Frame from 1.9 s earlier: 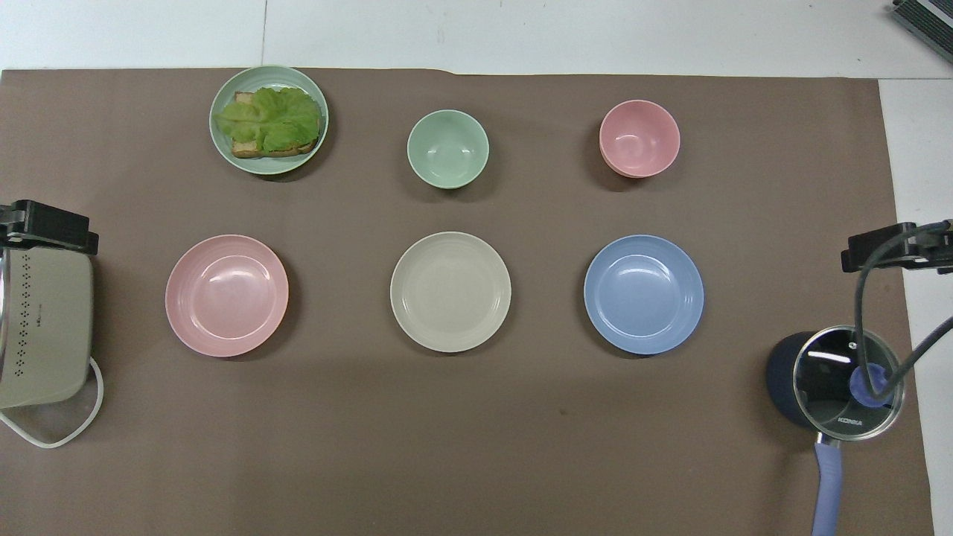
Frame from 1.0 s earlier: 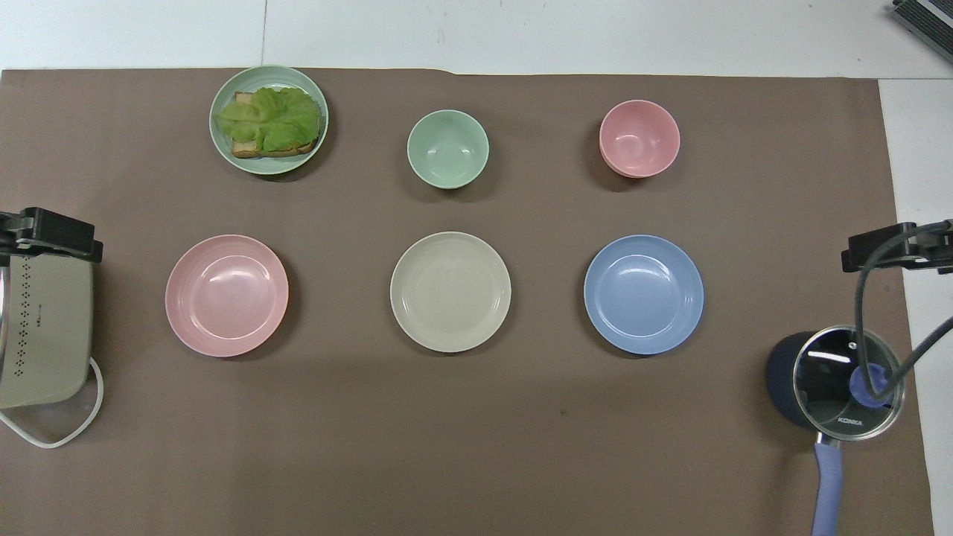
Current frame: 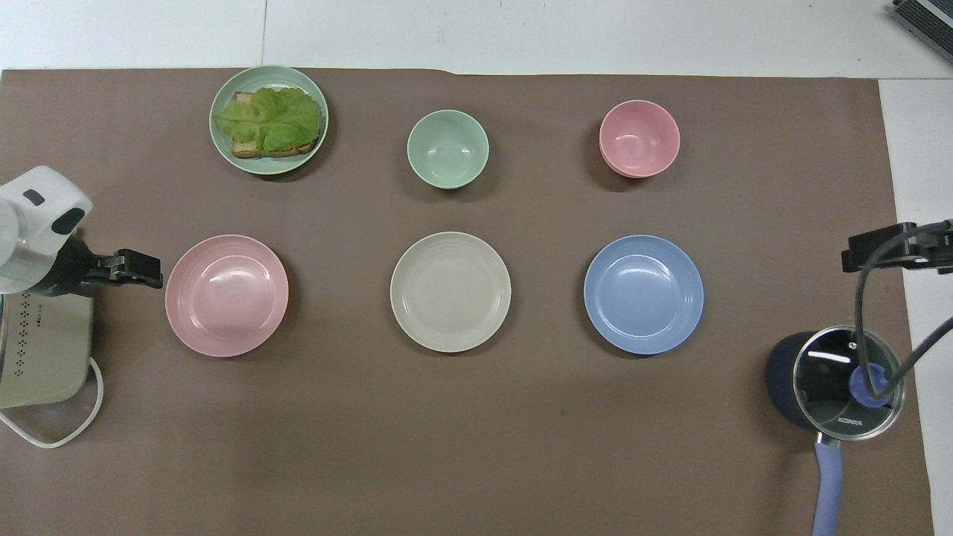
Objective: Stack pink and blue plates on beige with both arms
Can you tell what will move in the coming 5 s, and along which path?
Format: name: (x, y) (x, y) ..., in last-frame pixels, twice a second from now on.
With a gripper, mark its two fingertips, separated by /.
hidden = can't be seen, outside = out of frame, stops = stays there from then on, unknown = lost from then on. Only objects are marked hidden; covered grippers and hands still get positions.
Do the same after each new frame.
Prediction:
pink plate: (226, 295) (226, 295) (227, 295) (230, 295) (232, 282) (302, 262) (409, 273) (450, 287) stops
robot's left gripper: (152, 278)/(87, 287) (193, 299)/(138, 308) (189, 308)/(151, 318) (173, 314)/(170, 315) (155, 297)/(152, 298) (244, 286)/(242, 287) (359, 295)/(356, 296) (395, 306)/(393, 307) (408, 305)/(391, 313) (393, 276)/(343, 300) (269, 236)/(209, 253)

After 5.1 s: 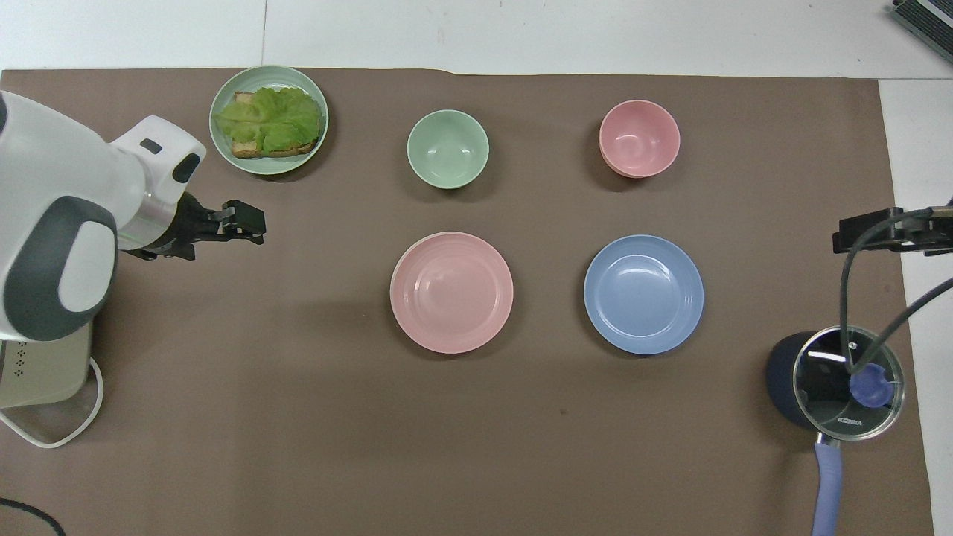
blue plate: (643, 295) (643, 295) (643, 295) (643, 295) (643, 289) (644, 273) (634, 250) (556, 231) (469, 237) (449, 259) (455, 287)
robot's left gripper: (253, 235)/(190, 250) (158, 224)/(79, 229) (122, 223)/(35, 224) stops
robot's right gripper: (925, 245)/(840, 243) (824, 248)/(757, 247) (761, 256)/(705, 256) (732, 282)/(681, 282) (706, 289)/(684, 288) (704, 276)/(701, 276) (707, 251)/(705, 251) (623, 239)/(620, 239) (531, 253)/(528, 252) (511, 272)/(509, 272) (516, 303)/(514, 302)

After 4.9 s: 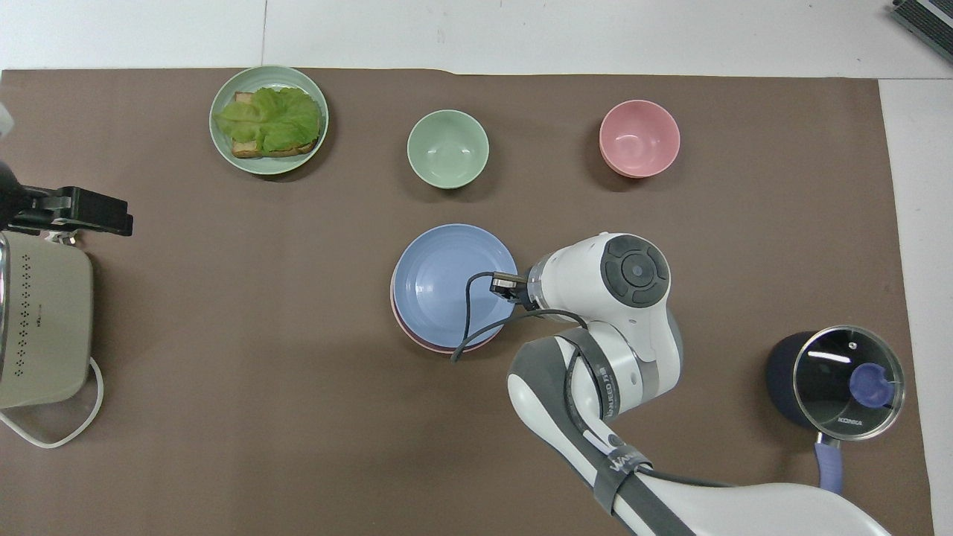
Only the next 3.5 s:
robot's right gripper: (516, 298)/(514, 297) (516, 307)/(513, 306) (535, 291)/(493, 280) (656, 237)/(597, 217) (845, 242)/(772, 227) (925, 261)/(837, 247) (930, 251)/(841, 244) (927, 245)/(837, 239)

